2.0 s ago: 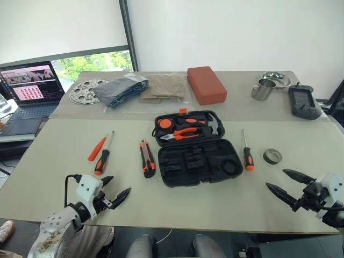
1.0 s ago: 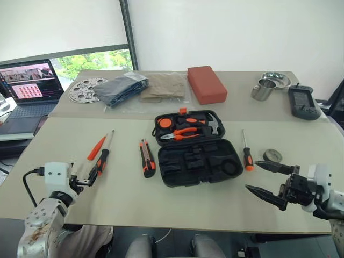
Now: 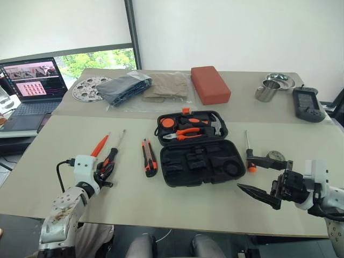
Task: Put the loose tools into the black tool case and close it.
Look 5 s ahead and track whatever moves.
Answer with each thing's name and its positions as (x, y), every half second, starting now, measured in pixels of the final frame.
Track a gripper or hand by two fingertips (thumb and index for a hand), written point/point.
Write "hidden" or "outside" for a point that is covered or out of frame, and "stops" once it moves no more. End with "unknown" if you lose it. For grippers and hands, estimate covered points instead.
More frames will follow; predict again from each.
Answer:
black and orange screwdriver: (113, 153) (136, 136) (187, 138) (188, 146) (189, 150) stops
left gripper: (105, 162)/(114, 163) (127, 143)/(132, 147) (177, 136)/(177, 143) (178, 143)/(178, 151) (178, 147)/(175, 159) (192, 124)/(188, 141) (196, 145)/(193, 149) (196, 147)/(194, 151) (192, 145)/(191, 149) (187, 127)/(192, 149) (176, 132)/(180, 158)
right gripper: (246, 159)/(237, 184) (258, 161)/(247, 185) (273, 164)/(260, 186) (287, 168)/(270, 186) (288, 167)/(271, 186) (289, 166)/(271, 184) (292, 163)/(273, 182) (294, 163)/(275, 182) (283, 157)/(263, 172) (268, 147)/(248, 152) (259, 145)/(245, 150)
human hand: outside outside outside (9, 122)/(14, 116) (17, 113)/(25, 106) (18, 113)/(27, 108) (19, 110)/(26, 105) outside outside outside outside

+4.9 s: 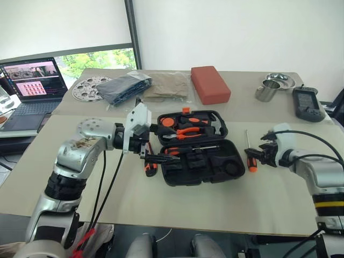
black and orange screwdriver: (250, 153) (254, 153) (255, 153) (253, 153) (234, 152) (217, 153) (211, 152) (207, 151) stops
left gripper: (176, 132)/(180, 159) (175, 131)/(180, 158) (176, 131)/(180, 157) (178, 132)/(182, 160) (165, 134)/(170, 161) (152, 137)/(158, 163) stops
right gripper: (260, 146)/(245, 150) (256, 144)/(249, 149) (256, 148)/(249, 151) (255, 153)/(248, 156) (238, 150)/(235, 157) (221, 148)/(223, 157) (216, 145)/(217, 156) (210, 141)/(210, 150) (203, 139)/(202, 143) (204, 145)/(203, 150) (203, 149)/(203, 153)

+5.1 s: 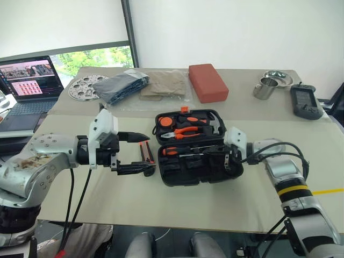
orange tester pen: hidden hidden hidden (99, 144) (105, 136) (112, 129) (166, 145) (181, 158) (184, 160) stops
left gripper: (150, 139)/(156, 165) (152, 139)/(157, 165) (125, 142)/(139, 157) (82, 144)/(101, 148) (95, 137)/(107, 141) (108, 130)/(114, 134) (161, 143)/(162, 150) (175, 155)/(175, 162) (178, 157)/(177, 164) (181, 157)/(180, 164) (182, 153)/(180, 168)
right gripper: (203, 150)/(203, 154) (205, 149)/(205, 153) (208, 141)/(206, 149) (218, 127)/(211, 148) (232, 128)/(224, 150) (245, 129)/(238, 153) (263, 140)/(255, 162) (271, 142)/(262, 166) stops

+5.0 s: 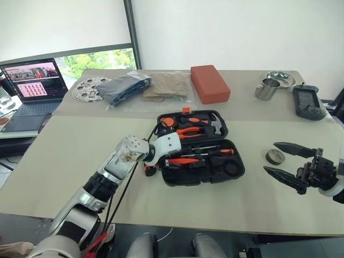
orange and black utility knife: (149, 157) (149, 157) (149, 157) (148, 157) (147, 157) (149, 157) (150, 157) (151, 157) (152, 157) (151, 155) (161, 145)
left gripper: (182, 153)/(180, 168) (188, 143)/(187, 157) (187, 153)/(186, 159) (188, 157)/(187, 161) (189, 159)/(187, 162) (148, 112)/(161, 119) (137, 151)/(154, 153) (139, 155)/(154, 156) (144, 160)/(157, 160) (148, 159)/(156, 161) (161, 141)/(167, 146)
right gripper: (273, 144)/(263, 167) (274, 144)/(264, 167) (274, 144)/(264, 167) (274, 147)/(264, 169) (274, 150)/(263, 172) (269, 149)/(261, 171) (268, 145)/(260, 167) (269, 146)/(262, 169) (269, 150)/(263, 173) (269, 149)/(264, 173) (271, 147)/(265, 170)

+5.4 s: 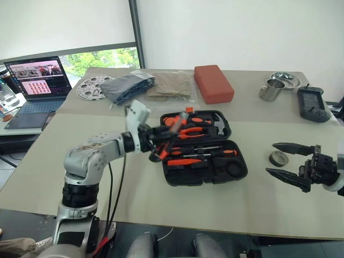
orange and black utility knife: (168, 138) (188, 166) (197, 173) (198, 172) (197, 173) (199, 174) (197, 174) (196, 174) stops
left gripper: (170, 128)/(176, 135) (194, 157)/(193, 167) (205, 166)/(202, 176) (208, 162)/(205, 173) (212, 150)/(211, 163) (206, 161)/(203, 167) (200, 167)/(197, 171) (201, 164)/(197, 170) (202, 136)/(198, 158) (193, 133)/(189, 160) (189, 135)/(185, 162)
right gripper: (272, 145)/(266, 169) (281, 155)/(272, 178) (283, 157)/(272, 181) (283, 157)/(272, 180) (283, 154)/(272, 178) (283, 154)/(273, 177) (283, 158)/(272, 180) (284, 159)/(272, 180) (279, 152)/(266, 169) (275, 156)/(267, 166) (271, 157)/(267, 161)

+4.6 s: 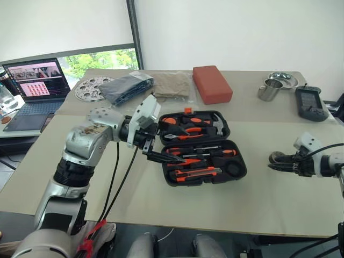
roll of black tape: (278, 159) (271, 155) (239, 160) (234, 168) (233, 168) stops
left gripper: (190, 134)/(186, 161) (189, 135)/(185, 162) (189, 138)/(185, 164) (188, 138)/(185, 164) (177, 133)/(179, 159) (171, 137)/(173, 161) (170, 138)/(171, 162) (169, 138)/(170, 163) (169, 139)/(170, 163) (169, 140)/(170, 164) (162, 137)/(167, 159)
right gripper: (274, 159)/(268, 166) (270, 156)/(267, 160) (239, 162)/(236, 167) (234, 166)/(234, 180) (232, 154)/(231, 178) (230, 148)/(226, 169) (230, 160)/(228, 182) (231, 172)/(230, 195) (230, 162)/(228, 185) (227, 175)/(226, 197) (236, 154)/(230, 176)

